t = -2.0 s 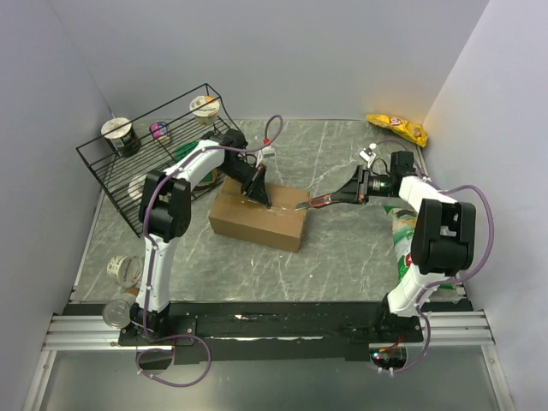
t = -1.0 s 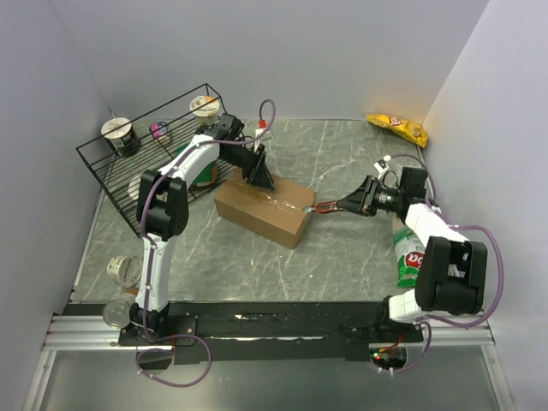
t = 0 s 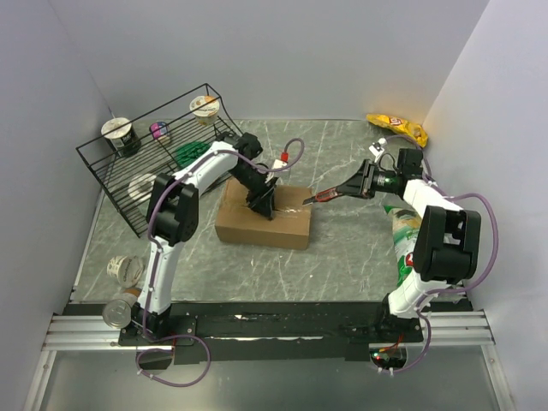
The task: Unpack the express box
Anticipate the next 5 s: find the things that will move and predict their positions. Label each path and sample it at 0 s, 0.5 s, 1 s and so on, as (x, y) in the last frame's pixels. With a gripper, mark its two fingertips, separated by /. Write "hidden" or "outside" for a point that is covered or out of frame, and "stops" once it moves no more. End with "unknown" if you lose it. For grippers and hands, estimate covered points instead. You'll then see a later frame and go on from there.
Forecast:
brown cardboard box: (263, 214) (264, 218) (263, 218) (265, 215) (259, 204) (261, 211) stops
red utility knife: (332, 193) (332, 195) (332, 199) (336, 205) (342, 217) (337, 206) (332, 201) (337, 203) (341, 207) (339, 211) (337, 215)
left gripper: (270, 219)/(274, 217) (278, 223)/(281, 221) (278, 220)/(281, 218) (279, 215)/(282, 213) (273, 200)/(277, 199) (275, 210)/(278, 208) stops
right gripper: (337, 193)/(336, 188) (337, 194)/(335, 190) (336, 201)/(336, 196) (339, 209)/(339, 204) (344, 223)/(344, 217) (338, 211)/(339, 207) (333, 206)/(333, 202) (337, 207)/(338, 203) (339, 211)/(341, 207) (338, 215)/(339, 211) (336, 220)/(338, 215)

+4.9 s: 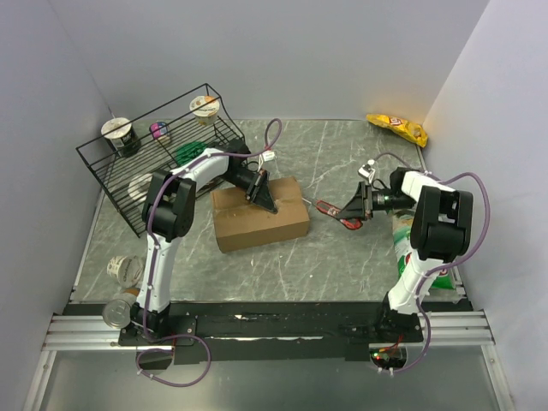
red utility knife: (337, 213) (337, 223) (338, 214) (333, 210) (329, 215) (330, 223) (334, 219) (336, 216) (334, 214) (329, 211) (327, 205)
left gripper: (275, 213)/(277, 212) (275, 212)/(278, 211) (273, 218)/(276, 216) (273, 224)/(275, 222) (272, 225)/(275, 223) (271, 225)/(275, 223) (271, 227)/(275, 223) (282, 202)/(286, 184) (297, 195)/(302, 170) (308, 204)/(315, 189) (310, 201)/(315, 194)
right gripper: (336, 218)/(337, 213) (337, 229)/(340, 225) (339, 221)/(342, 216) (335, 217)/(337, 212) (333, 220)/(335, 215) (334, 230)/(336, 225) (337, 227)/(340, 222) (340, 225)/(345, 220) (337, 223)/(343, 218) (331, 220)/(337, 214) (328, 213)/(334, 207)

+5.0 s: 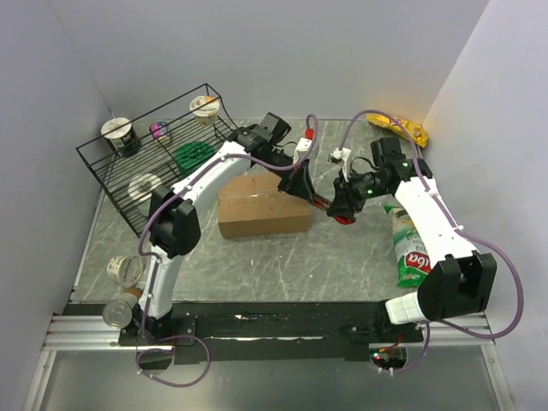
red utility knife: (327, 205) (319, 185) (318, 176) (319, 175) (320, 180) (318, 188) (318, 187) (317, 185) (317, 182) (317, 182) (347, 169)
left gripper: (310, 202)/(315, 195) (303, 183)/(306, 177) (302, 175)/(304, 170) (304, 175)/(307, 169) (308, 185)/(312, 176) (309, 196)/(314, 186) (308, 199)/(309, 188) (309, 198)/(310, 186) (310, 197)/(311, 185) (310, 197)/(312, 184) (287, 188)/(291, 182)
right gripper: (328, 214)/(334, 208) (337, 193)/(342, 185) (337, 184)/(341, 177) (335, 181)/(339, 176) (335, 184)/(337, 179) (329, 192)/(332, 184) (326, 192)/(330, 179) (321, 190)/(326, 179) (318, 188)/(322, 180) (318, 187)/(322, 179) (348, 173)/(348, 167)

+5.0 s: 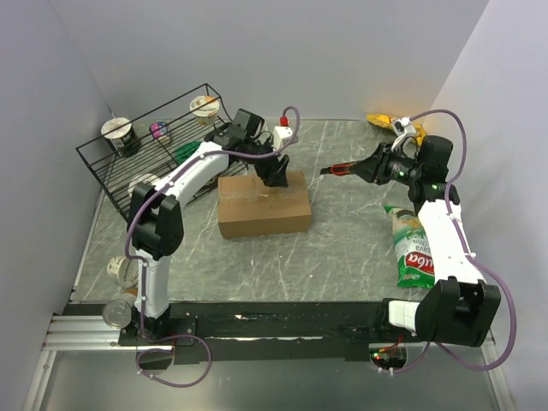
red utility knife: (349, 168) (345, 169) (335, 181) (327, 184) (323, 190) (328, 190) (330, 197) (337, 199) (335, 202) (335, 205) (337, 210)
left gripper: (284, 187)/(289, 182) (272, 199)/(277, 194) (266, 206)/(270, 204) (267, 209)/(270, 207) (266, 209)/(270, 207) (266, 210)/(269, 208) (266, 210)/(269, 208) (266, 211)/(269, 209) (266, 207)/(269, 206) (266, 205)/(270, 204) (267, 203)/(270, 202)
right gripper: (351, 171)/(350, 166) (348, 171)/(347, 166) (339, 182)/(338, 178) (332, 184)/(331, 180) (328, 191)/(328, 186) (334, 192)/(334, 187) (336, 199)/(336, 194) (341, 201)/(341, 197) (340, 205)/(340, 201) (340, 210)/(341, 205) (339, 214)/(340, 210)

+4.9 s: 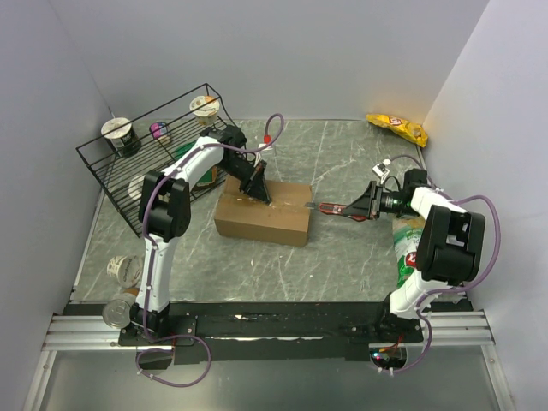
brown cardboard box: (263, 211) (261, 208) (261, 206) (261, 203) (261, 202) (260, 201) (259, 200) (259, 200) (261, 198) (270, 190) (266, 196)
red utility knife: (338, 210) (329, 210) (331, 215) (333, 221) (324, 214) (334, 207) (342, 214) (339, 219) (336, 215) (341, 203) (346, 194)
left gripper: (267, 204)/(271, 203) (265, 199)/(268, 198) (265, 195)/(268, 194) (265, 192)/(269, 191) (265, 189)/(269, 188) (268, 187)/(271, 186) (264, 187)/(269, 184) (245, 209)/(257, 199) (266, 230)/(274, 211) (300, 214)/(296, 179) (294, 219)/(288, 176)
right gripper: (341, 214)/(342, 210) (331, 213)/(333, 209) (333, 220)/(335, 215) (334, 227)/(336, 222) (323, 220)/(327, 215) (332, 215)/(336, 210) (340, 223)/(343, 218) (337, 228)/(341, 223) (335, 223)/(338, 218) (339, 210)/(342, 206) (345, 202)/(348, 197)

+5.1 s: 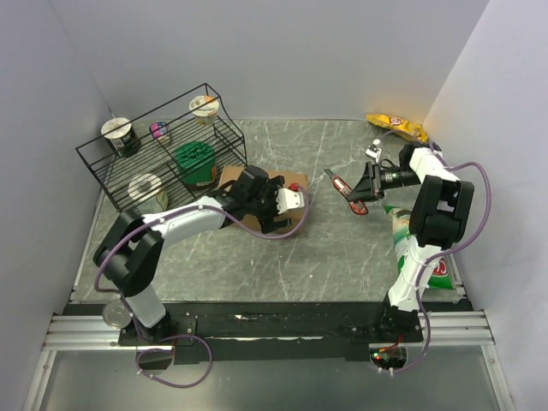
red utility knife: (347, 192) (343, 208) (336, 210) (336, 210) (337, 209) (336, 209) (335, 211) (333, 216) (324, 225) (312, 233) (303, 236)
left gripper: (289, 223)/(283, 179) (291, 221)/(287, 176) (293, 222)/(289, 177) (293, 222)/(289, 177) (293, 222)/(289, 177) (293, 222)/(289, 177) (293, 222)/(289, 177) (293, 221)/(289, 177) (294, 219)/(289, 175) (296, 215)/(288, 172) (297, 210)/(286, 168)
right gripper: (347, 200)/(349, 195) (343, 216)/(345, 211) (337, 217)/(340, 212) (336, 216)/(339, 211) (337, 216)/(340, 211) (337, 217)/(340, 212) (336, 218)/(339, 213) (334, 224)/(336, 219) (325, 233)/(328, 228) (312, 242)/(317, 237) (304, 246)/(309, 242)

